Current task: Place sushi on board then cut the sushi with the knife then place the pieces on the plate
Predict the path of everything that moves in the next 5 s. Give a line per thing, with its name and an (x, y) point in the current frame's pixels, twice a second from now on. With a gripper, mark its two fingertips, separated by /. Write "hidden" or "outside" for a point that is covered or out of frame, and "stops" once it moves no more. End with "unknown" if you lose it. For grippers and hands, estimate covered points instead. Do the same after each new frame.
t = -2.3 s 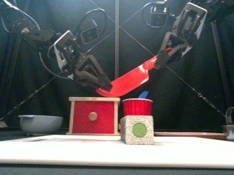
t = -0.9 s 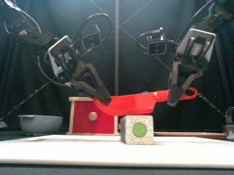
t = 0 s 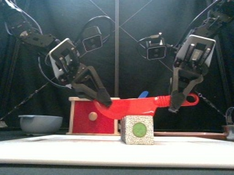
red plastic knife: (140, 106) (140, 115) (141, 123) (140, 124) (139, 115) (139, 96) (139, 99) (140, 104) (142, 109) (144, 116) (144, 121)
left gripper: (110, 105)/(107, 103) (110, 114)/(107, 112) (109, 122)/(107, 120) (109, 123)/(107, 122) (110, 114)/(107, 113) (109, 95)/(106, 94) (107, 100)/(105, 98) (107, 104)/(105, 103) (109, 110)/(106, 108) (109, 116)/(107, 114) (109, 121)/(106, 119)
right gripper: (174, 112)/(172, 110) (174, 122)/(173, 119) (175, 129)/(173, 127) (172, 130)/(171, 128) (170, 121)/(168, 119) (171, 102)/(169, 100) (175, 103)/(173, 101) (177, 108)/(175, 106) (179, 115)/(178, 113) (181, 123)/(179, 121) (181, 129)/(179, 126)

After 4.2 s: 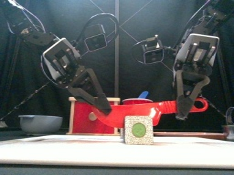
red plastic knife: (143, 113) (144, 118) (144, 123) (144, 123) (144, 104) (144, 95) (144, 101) (145, 107) (146, 113) (147, 125) (147, 124)
left gripper: (109, 113)/(107, 111) (109, 118)/(106, 116) (109, 123)/(106, 121) (109, 122)/(106, 120) (109, 100)/(106, 98) (107, 92)/(104, 90) (106, 101)/(104, 99) (106, 107)/(104, 105) (106, 114)/(104, 112) (104, 125)/(102, 122) (104, 123)/(102, 121)
right gripper: (181, 119)/(179, 117) (181, 125)/(179, 123) (182, 131)/(179, 129) (181, 131)/(179, 129) (180, 115)/(178, 113) (181, 104)/(179, 102) (184, 108)/(181, 106) (186, 115)/(183, 112) (188, 121)/(185, 119) (189, 134)/(187, 132) (189, 133)/(187, 130)

